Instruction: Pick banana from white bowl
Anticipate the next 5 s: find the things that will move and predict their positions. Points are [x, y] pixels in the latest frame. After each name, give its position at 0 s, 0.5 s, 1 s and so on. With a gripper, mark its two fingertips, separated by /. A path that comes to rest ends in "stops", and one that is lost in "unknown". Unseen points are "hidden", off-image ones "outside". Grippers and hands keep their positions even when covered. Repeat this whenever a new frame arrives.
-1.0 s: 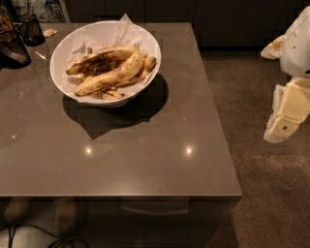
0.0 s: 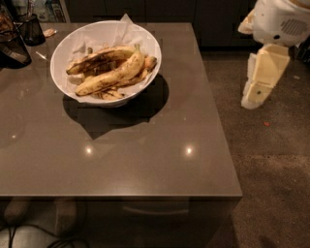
white robot gripper with cream fingers: [249, 106]/[240, 30] [233, 89]/[219, 19] [229, 86]/[217, 14] [205, 66]/[195, 3] [196, 59]/[188, 0] [186, 57]/[178, 0] [167, 55]/[156, 0] [152, 60]/[139, 6] [136, 67]/[122, 21] [127, 76]/[114, 32] [120, 80]/[108, 41]

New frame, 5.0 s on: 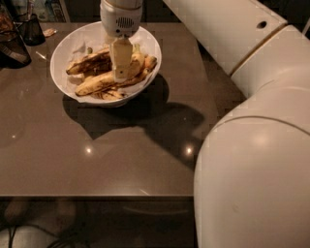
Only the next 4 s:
yellow banana with brown spots: [114, 75] [114, 75] [114, 75] [114, 75] [115, 75] [115, 75] [119, 69] [124, 61] [124, 52]
white robot gripper with cream fingers: [120, 80]/[108, 41] [118, 86]/[107, 49] [118, 90]/[108, 54] [120, 93]/[110, 59] [120, 91]/[113, 65] [120, 88]/[115, 69] [123, 83]/[119, 63] [127, 75]/[123, 55] [125, 67]/[122, 47]

